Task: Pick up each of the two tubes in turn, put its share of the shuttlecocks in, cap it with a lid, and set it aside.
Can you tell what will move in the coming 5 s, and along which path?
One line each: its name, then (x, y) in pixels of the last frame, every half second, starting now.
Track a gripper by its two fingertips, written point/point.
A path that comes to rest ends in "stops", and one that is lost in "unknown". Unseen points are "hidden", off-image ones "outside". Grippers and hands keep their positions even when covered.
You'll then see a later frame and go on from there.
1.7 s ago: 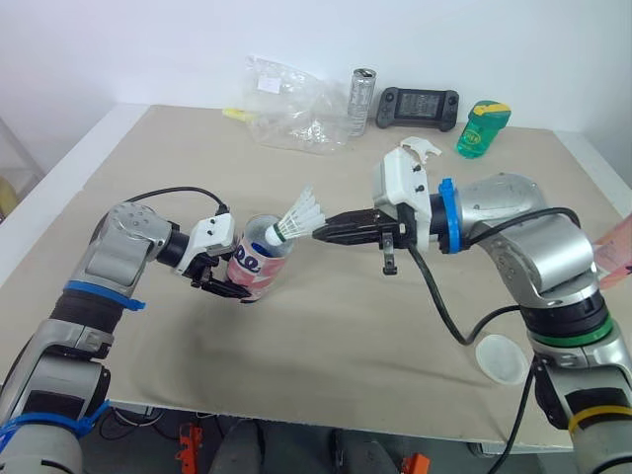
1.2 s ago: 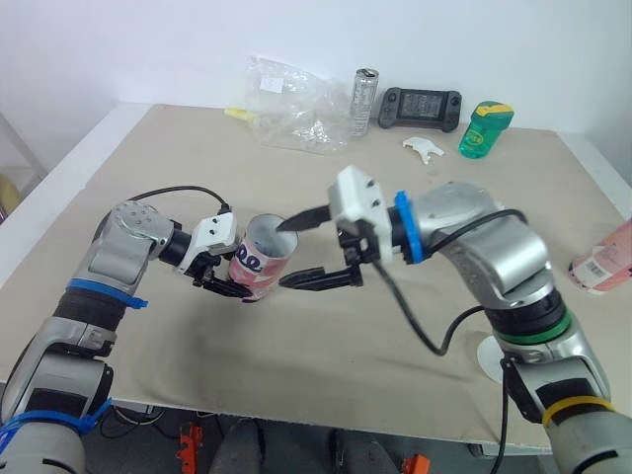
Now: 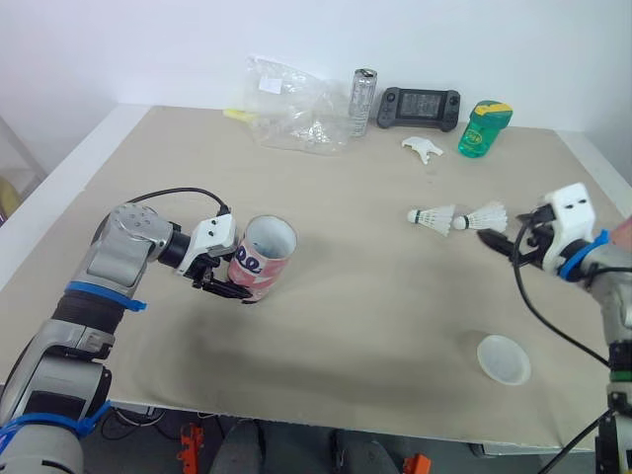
white shuttlecock: (482, 219) (480, 219) (477, 219) (475, 219) (475, 223) (485, 209) (468, 193) (327, 216) (265, 240) (269, 231) (272, 224)
right gripper: (477, 232)/(515, 217) (486, 224)/(500, 219) (472, 228)/(495, 220) (458, 232)/(490, 220) (464, 233)/(482, 226) (479, 219)/(486, 216) (463, 208)/(469, 204) (335, 236)/(339, 230) (288, 261)/(286, 243) (302, 269)/(306, 236) (308, 271)/(316, 231)

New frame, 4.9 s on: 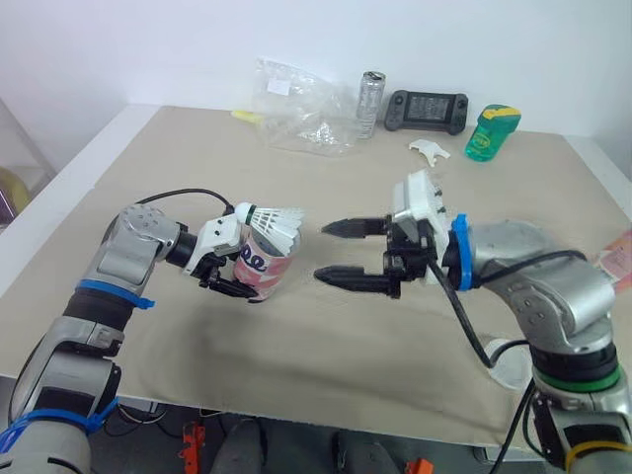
white shuttlecock: (273, 224) (269, 223) (269, 221) (286, 223) (301, 219) (279, 237) (270, 243) (274, 241) (273, 242) hidden hidden
white shuttlecock: hidden hidden hidden hidden (436, 229) (436, 229) (436, 229) (436, 229) (421, 228) (354, 228) (287, 227)
right gripper: (313, 275)/(321, 230) (289, 257)/(296, 234) (275, 243)/(280, 237) (299, 244)/(302, 237) (317, 237)/(319, 231) (305, 254)/(296, 212) (407, 231)/(428, 199) (424, 252)/(449, 237) (401, 239)/(413, 231) (348, 242)/(355, 235) (294, 245)/(297, 239)

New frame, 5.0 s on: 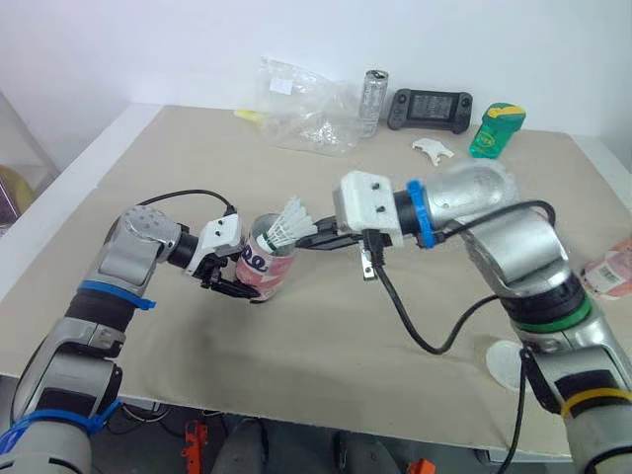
pink shuttlecock tube: (267, 258) (267, 258) (267, 258) (261, 259) (280, 255) (328, 258) (348, 286) (344, 283) stops
white shuttlecock: (287, 227) hidden hidden hidden (283, 234) (327, 235) (350, 268) (346, 264) stops
white round plastic lid: (510, 363) (510, 363) (510, 363) (510, 364) (512, 365) (510, 363) (504, 354) (500, 349) (408, 255) (353, 236) (351, 242)
left gripper: (261, 294)/(254, 259) (261, 294)/(254, 258) (261, 293)/(254, 258) (257, 294)/(249, 259) (278, 294)/(270, 258) (340, 300)/(332, 265) (354, 326)/(351, 290) (350, 321)/(347, 285) (345, 315)/(343, 280) stops
right gripper: (294, 245)/(297, 239) (284, 247)/(284, 242) (273, 250)/(272, 245) (265, 247)/(262, 242) (313, 228)/(309, 216) (451, 285)/(447, 247) (507, 341)/(498, 305) (491, 333)/(489, 322) (401, 232)/(404, 227) (343, 216)/(342, 209) (337, 223)/(335, 216)

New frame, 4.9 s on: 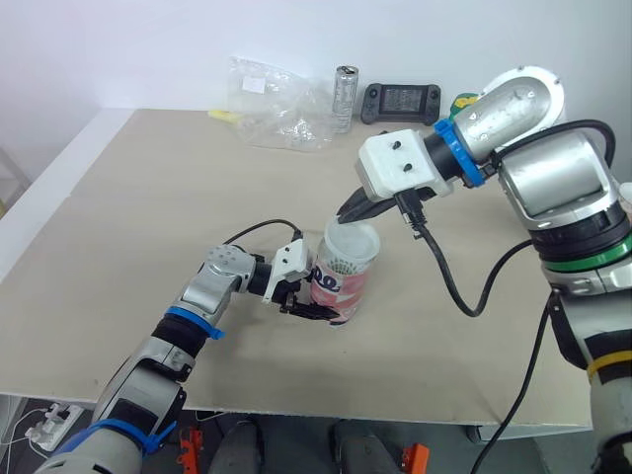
white round plastic lid: (353, 240) (346, 248) (348, 249) (351, 251) (351, 253) (349, 247) (349, 249) stops
right gripper: (338, 222)/(337, 215) (332, 227)/(330, 220) (334, 229)/(332, 222) (337, 230)/(334, 224) (337, 234)/(334, 228) (334, 226)/(332, 219) (336, 237)/(330, 226) (339, 248)/(328, 232) (332, 253)/(309, 205) (336, 250)/(330, 237) (330, 244)/(328, 238)

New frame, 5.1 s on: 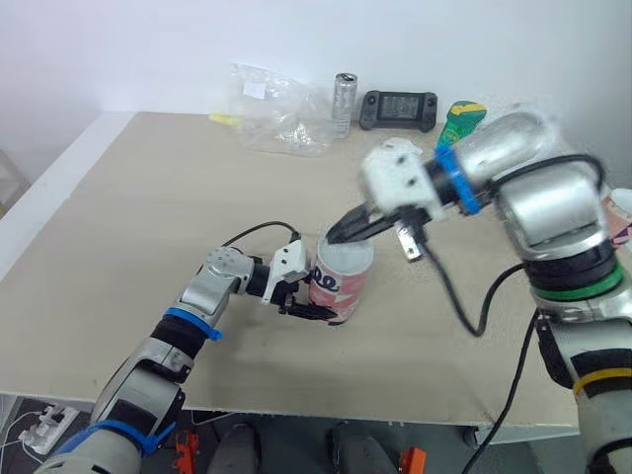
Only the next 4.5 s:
pink shuttlecock tube: (341, 278) (345, 277) (349, 274) (341, 274) (353, 261) (383, 235) (413, 210) (458, 208) (512, 221) (544, 229)
white round plastic lid: (346, 252) (349, 251) (354, 247) (343, 248) (356, 233) (394, 204) (431, 175) (482, 173) (540, 188) (576, 197)
left gripper: (338, 315)/(338, 280) (342, 324)/(343, 283) (296, 311)/(294, 266) (276, 313)/(272, 263) (279, 313)/(273, 262) (284, 304)/(278, 255) (290, 296)/(283, 248) (301, 280)/(291, 233) (316, 259)/(301, 213) (325, 247)/(307, 201)
right gripper: (328, 243)/(326, 237) (383, 273)/(387, 218) (368, 309)/(377, 263) (345, 319)/(357, 278) (345, 299)/(360, 265) (365, 271)/(385, 247) (384, 243)/(410, 229) (419, 241)/(449, 230) (463, 257)/(499, 244) (490, 267)/(528, 253)

